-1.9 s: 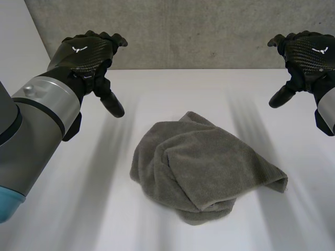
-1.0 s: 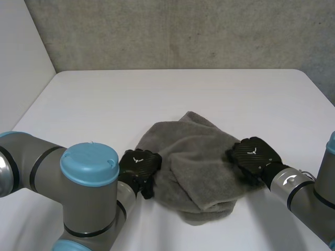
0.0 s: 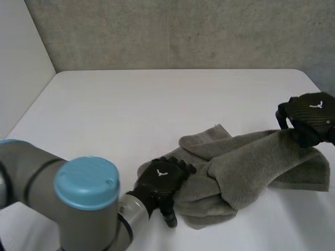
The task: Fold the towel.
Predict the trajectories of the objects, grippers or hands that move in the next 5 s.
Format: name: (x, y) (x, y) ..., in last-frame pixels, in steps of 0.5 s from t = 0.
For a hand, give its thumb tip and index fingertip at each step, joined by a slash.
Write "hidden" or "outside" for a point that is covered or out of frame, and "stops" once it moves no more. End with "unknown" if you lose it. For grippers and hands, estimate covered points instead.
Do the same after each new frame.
gray towel: (236, 171) (203, 174) (177, 183) (175, 182) (175, 182) (175, 182) (176, 182) (178, 159) (180, 174) (164, 168) (166, 168)
left robot hand: (172, 224)/(194, 170) (139, 173)/(155, 135) (109, 141)/(120, 120) (109, 139)/(119, 94) (125, 223)/(143, 173) (139, 199)/(151, 158) (139, 183)/(147, 162) (123, 144)/(129, 123) (108, 156)/(118, 139) (103, 144)/(108, 129) (101, 147)/(107, 133)
right robot hand: (303, 143)/(284, 128) (298, 125)/(278, 110) (266, 129)/(249, 118) (248, 181)/(226, 149) (252, 236)/(219, 195) (249, 222)/(220, 185) (247, 237)/(224, 205) (281, 153)/(266, 134) (262, 183)/(231, 148) (250, 222)/(226, 180) (250, 214)/(232, 195)

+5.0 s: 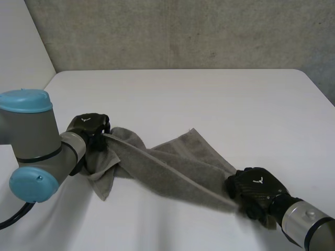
gray towel: (166, 168) (174, 138) (168, 89) (162, 87) (163, 122) (163, 143) (163, 141) (165, 139) (166, 138) (164, 144) (162, 151)
left robot hand: (101, 147)/(107, 133) (92, 109)/(102, 89) (78, 50)/(87, 30) (82, 61)/(90, 43) (100, 129)/(109, 110) (110, 166)/(118, 147) (105, 159)/(109, 138) (87, 155)/(91, 136) (73, 151)/(77, 133) (76, 141)/(81, 124) (80, 132)/(84, 115)
right robot hand: (250, 214)/(232, 195) (277, 123)/(260, 108) outside outside outside (256, 187)/(241, 167) (257, 187)/(243, 167) (265, 178)/(252, 158) (270, 172)/(257, 150) (262, 174)/(246, 146) (254, 177)/(234, 142)

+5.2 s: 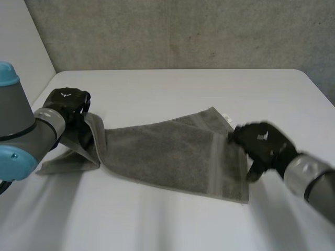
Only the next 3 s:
gray towel: (161, 153) (161, 154) (161, 154) (159, 145) (159, 125) (168, 64) (175, 16)
left robot hand: (81, 128)/(85, 112) (86, 140)/(91, 122) (86, 140)/(91, 123) (83, 131)/(89, 115) (81, 124)/(87, 108) outside outside
right robot hand: (251, 178)/(230, 140) (241, 202)/(219, 171) (242, 196)/(226, 175) (266, 155)/(252, 134) (285, 121)/(273, 101) outside outside

